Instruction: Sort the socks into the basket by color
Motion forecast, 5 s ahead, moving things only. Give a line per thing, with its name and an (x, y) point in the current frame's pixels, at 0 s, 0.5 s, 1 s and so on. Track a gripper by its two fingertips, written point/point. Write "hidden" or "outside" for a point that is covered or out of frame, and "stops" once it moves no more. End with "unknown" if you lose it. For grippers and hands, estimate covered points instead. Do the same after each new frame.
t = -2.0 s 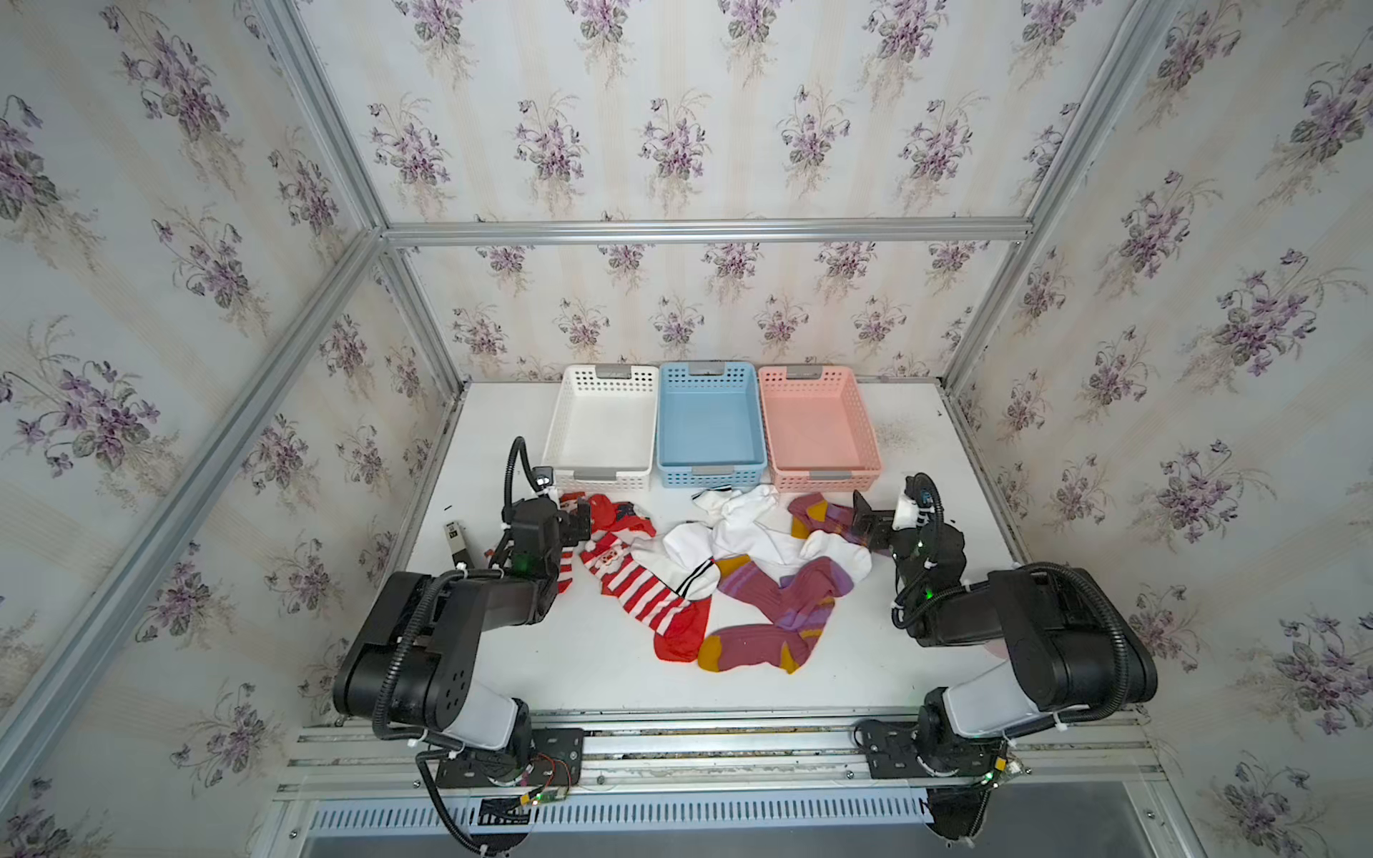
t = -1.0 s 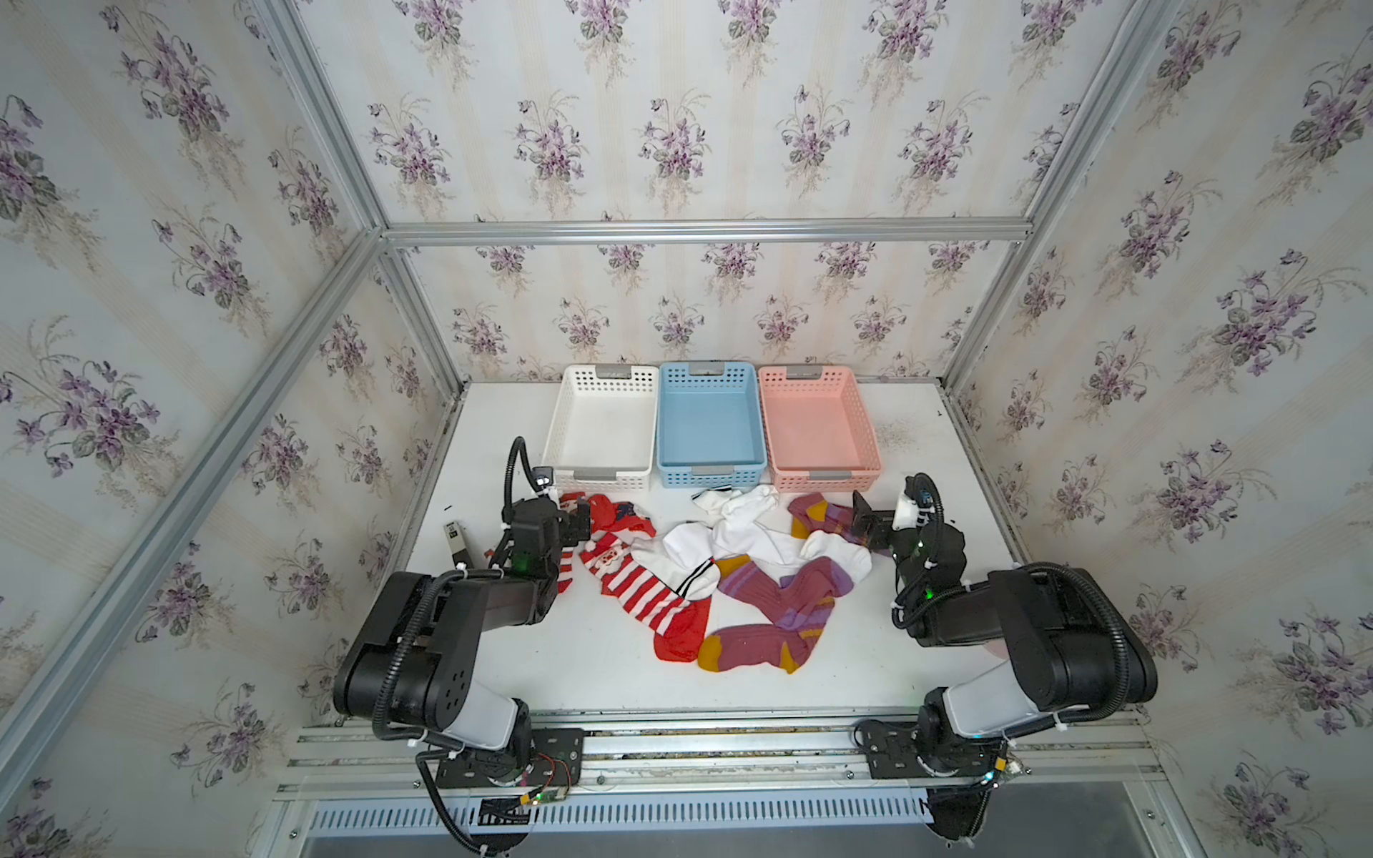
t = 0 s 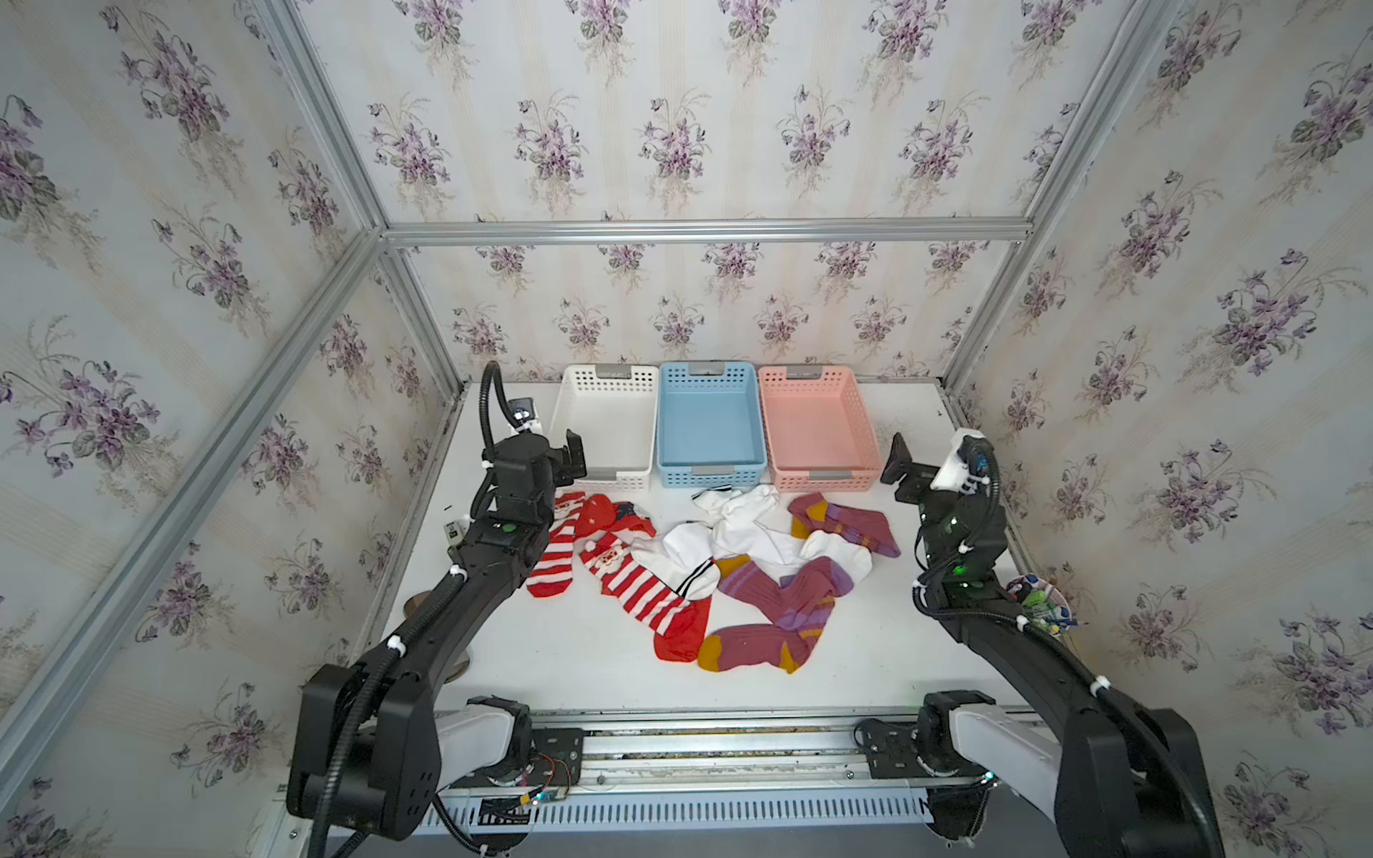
small white sock: (749, 506) (749, 506) (749, 506) (749, 506) (749, 506) (749, 506) (744, 503) (723, 473) (686, 439) (635, 436) (615, 446)
robot's left gripper: (508, 441)/(565, 434) (553, 434)/(610, 429) (583, 452)/(638, 451) (593, 455)/(648, 459) (590, 461)/(646, 468) (589, 459)/(645, 466) (586, 462)/(643, 469) (582, 464)/(639, 470) (578, 466)/(636, 472) stops
robot's right gripper: (899, 438)/(957, 445) (810, 431)/(860, 431) (743, 489)/(777, 488) (731, 496)/(757, 497) (749, 499)/(776, 502) (750, 504)/(766, 506) (756, 498)/(756, 498) (736, 460)/(736, 460) (697, 426)/(697, 426) (641, 423)/(641, 423) (613, 429)/(613, 429)

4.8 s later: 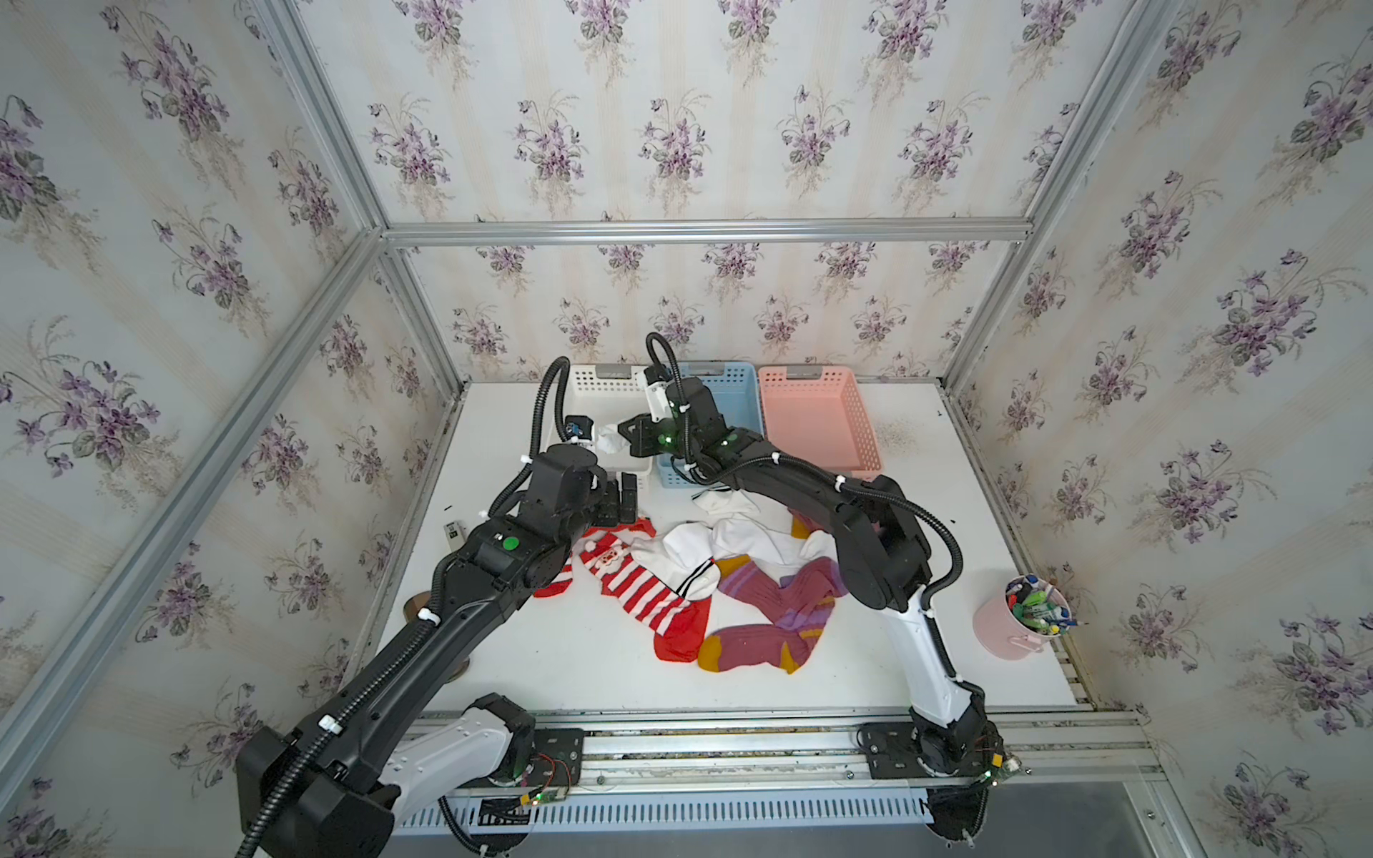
plain white sock: (837, 556) (837, 556) (837, 556) (837, 556) (837, 556) (837, 556) (837, 556) (837, 556) (841, 545) (828, 502) (744, 442)
robot's left gripper: (574, 473)/(631, 476) (571, 474)/(630, 478) (571, 478)/(629, 481) (609, 491)/(662, 496) (696, 514)/(744, 529) (772, 527)/(812, 541) (802, 537)/(829, 545) (816, 544)/(822, 546) (824, 535)/(824, 535) (810, 497)/(810, 497) (728, 440)/(728, 440)
robot's right gripper: (618, 425)/(618, 425) (611, 430)/(615, 429) (625, 429)/(635, 427) (688, 445)/(700, 443) (798, 440)/(812, 443) (853, 448)/(867, 453) (865, 459)/(879, 465) (870, 466)/(885, 472) (871, 472)/(888, 480) (869, 482)/(887, 490) (866, 483)/(885, 490)

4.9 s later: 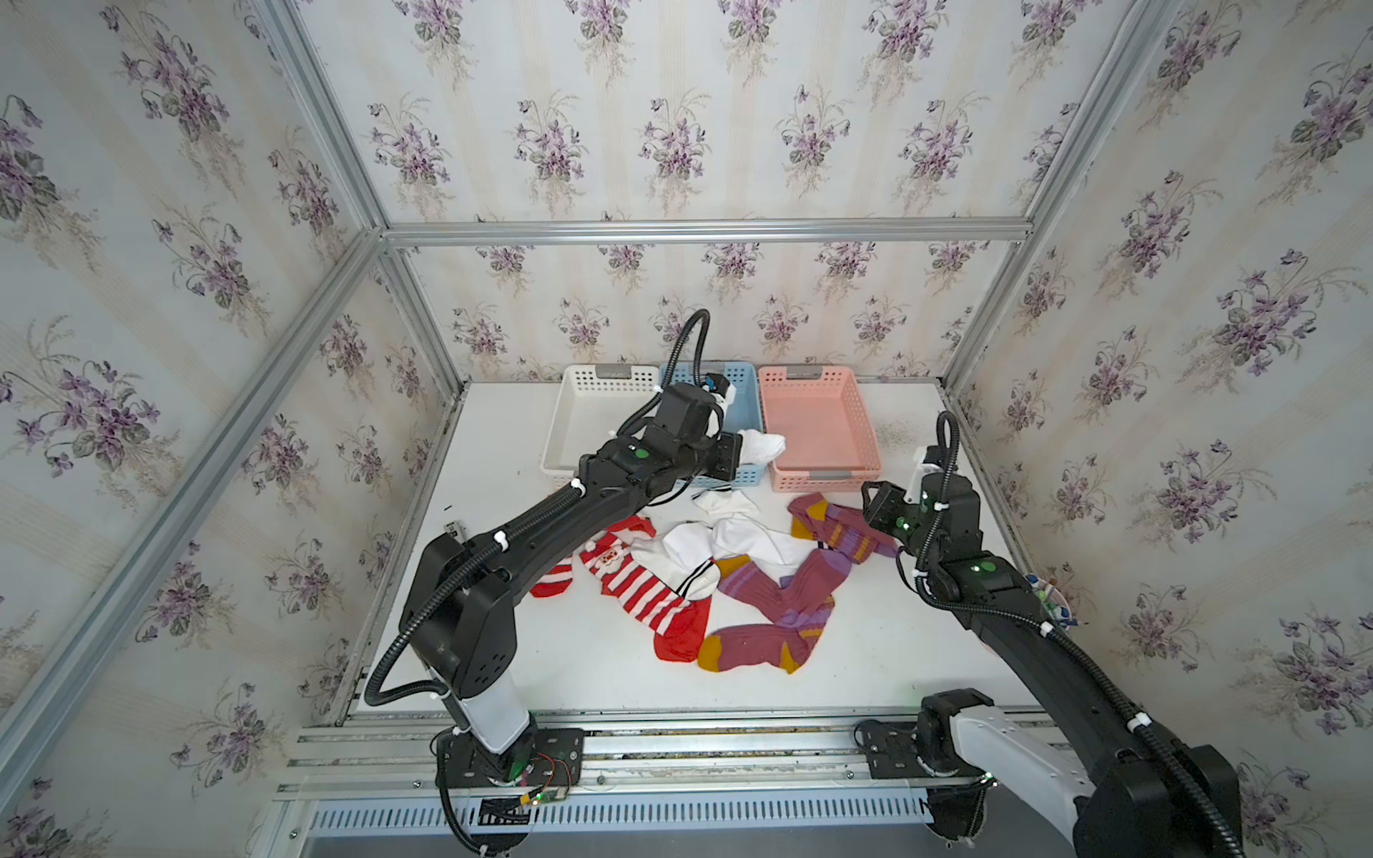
plain white sock: (753, 446) (689, 417) (640, 425) (621, 443) stops
red and white striped Santa sock: (635, 583) (635, 583) (635, 583) (635, 583) (635, 583) (635, 583) (635, 583) (635, 583) (635, 583) (635, 573) (654, 536)
robot's left gripper: (740, 446)/(741, 446) (667, 408)/(667, 408) (630, 409)/(630, 409) (610, 421)/(624, 421) (601, 429)/(636, 426) (602, 455)/(642, 450) (587, 478)/(631, 471) (579, 479)/(626, 472) stops
robot's right gripper: (866, 483)/(884, 490) (867, 491)/(887, 498) (864, 505)/(883, 512) (854, 514)/(873, 520) (821, 504)/(839, 508) (736, 526)/(752, 523) (683, 578)/(697, 572) (678, 623)/(693, 615) (670, 615)/(680, 610) (667, 593)/(667, 593) (671, 530)/(671, 530)

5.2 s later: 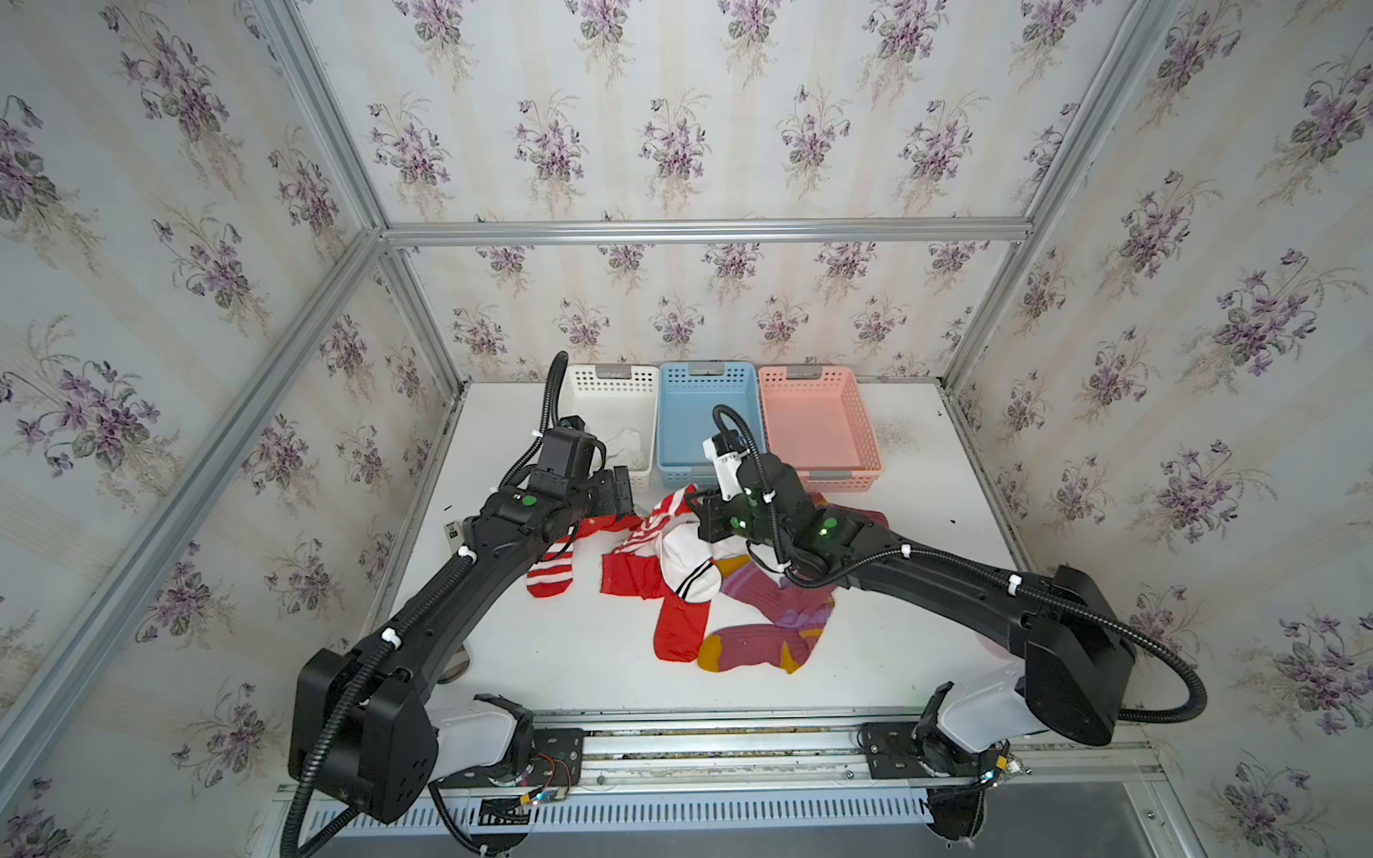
red and white striped Santa sock: (665, 519) (751, 433) (786, 388) (804, 368) (794, 413) (789, 435) stops
red and white striped sock: (556, 545) (556, 545) (556, 545) (556, 545) (556, 545) (556, 545) (556, 545) (556, 545) (556, 545) (565, 538) (580, 527)
robot's left gripper: (575, 487)/(625, 481) (576, 492)/(626, 485) (576, 497)/(627, 490) (576, 501)/(627, 494) (575, 505)/(626, 498) (564, 525)/(615, 514) (558, 540)/(599, 529) (558, 531)/(587, 523) (564, 534)/(576, 530) (574, 527)/(574, 527) (577, 507)/(577, 507)
robot's right gripper: (685, 498)/(686, 498) (751, 408)/(751, 408) (803, 341)/(803, 341) (814, 329)/(814, 329) (802, 349)/(815, 351) (791, 383)/(807, 384) (785, 435)/(800, 435) (796, 452)/(811, 452) (809, 460)/(824, 460) (820, 478)/(836, 478) (828, 492)/(844, 491)

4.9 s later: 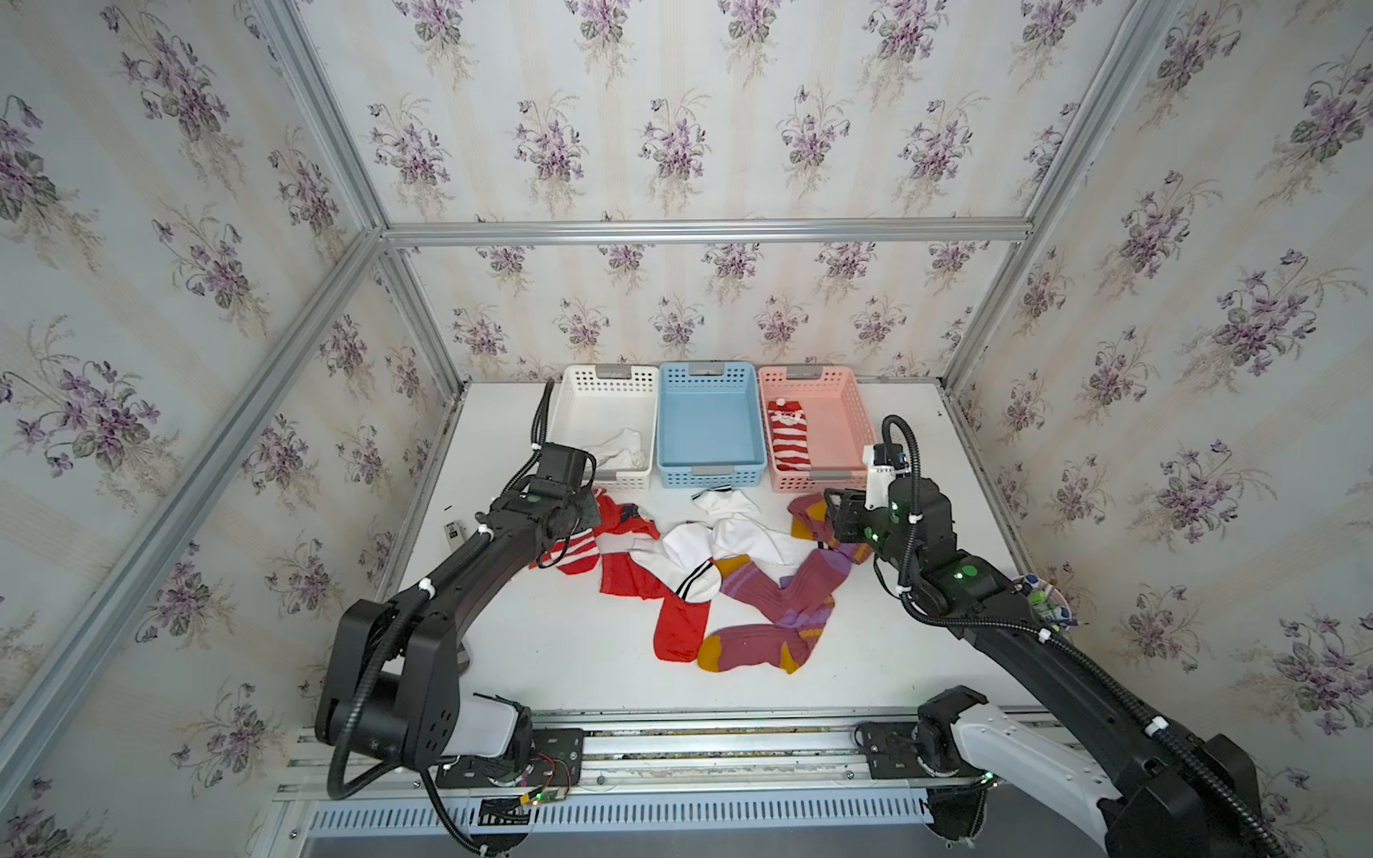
red and white striped sock: (575, 532) (601, 508) (689, 459) (769, 434) (804, 424) (805, 441) stops
robot's left gripper: (576, 512)/(576, 512) (598, 491)/(598, 490) (687, 438)/(688, 438) (772, 406)/(772, 406) (812, 396)/(813, 396) (812, 402)/(820, 402) (797, 397)/(822, 397) (735, 432)/(768, 433) (653, 507)/(693, 509) (611, 519)/(657, 520) (607, 522)/(655, 522)
robot's right gripper: (827, 489)/(843, 489) (832, 503)/(849, 503) (843, 499)/(861, 499) (852, 501)/(870, 502) (852, 502)/(870, 503) (851, 503)/(870, 503) (847, 505)/(866, 505) (827, 508)/(845, 507) (785, 533)/(801, 530) (744, 556)/(758, 551) (741, 565)/(754, 561)

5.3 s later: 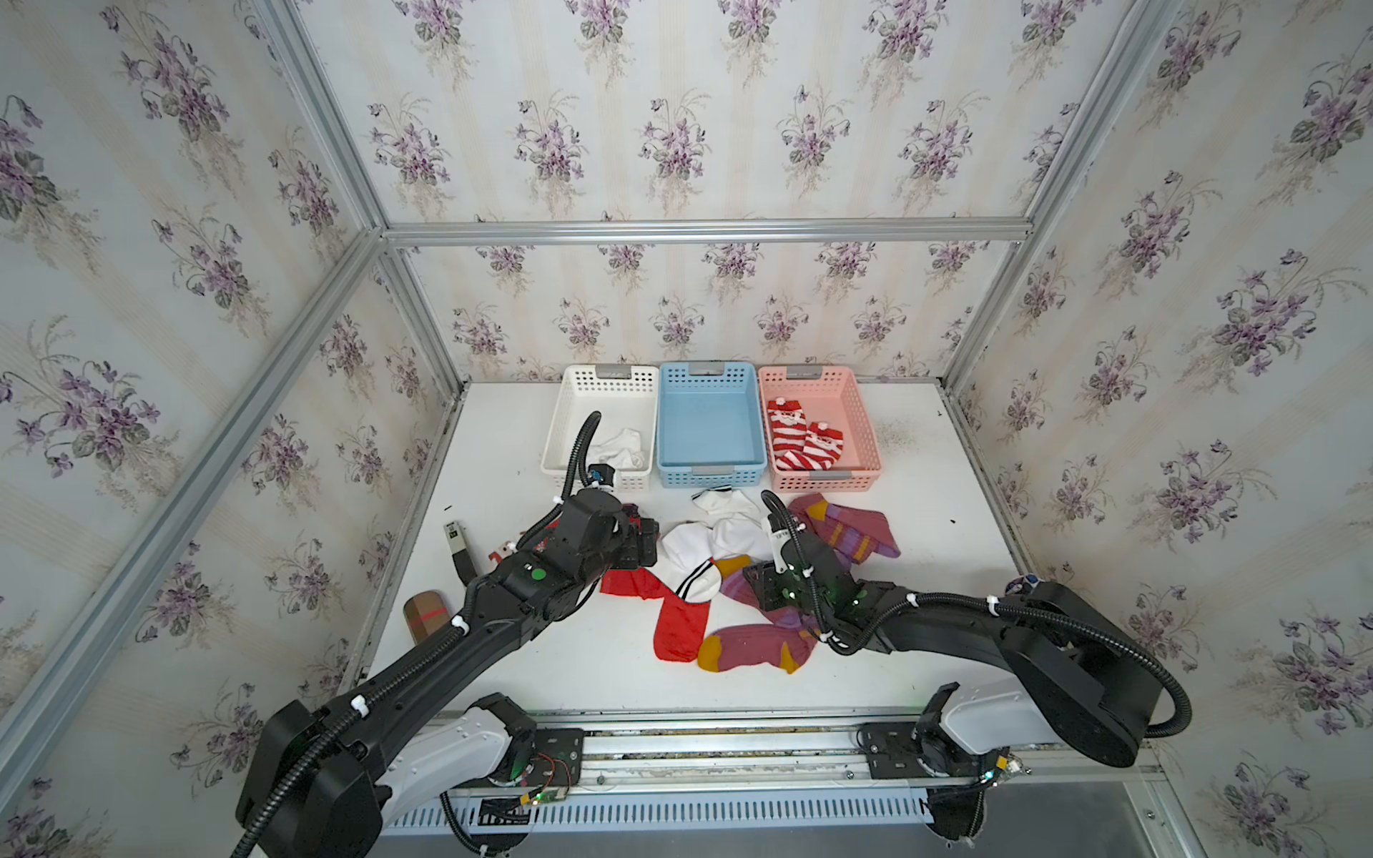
purple sock with mustard tip: (777, 590) (766, 574) (757, 540) (744, 507) (722, 460) (704, 403) (703, 424) (701, 444) stops
robot's left gripper: (607, 523)/(656, 524) (606, 525)/(656, 526) (605, 526)/(657, 527) (605, 527)/(657, 529) (605, 529)/(657, 531) (607, 534)/(658, 536) (606, 536)/(657, 538) (608, 538)/(659, 541) (612, 541)/(662, 544) (635, 576)/(678, 582) (675, 621)/(712, 632)
robot's right gripper: (744, 570)/(756, 567) (750, 551)/(750, 551) (759, 510)/(760, 510) (747, 474)/(748, 474) (730, 418)/(731, 418) (708, 354)/(708, 353) (698, 362)/(702, 362) (706, 382)/(714, 381) (737, 441)/(746, 439) (765, 479)/(773, 477) (775, 479)/(784, 479)

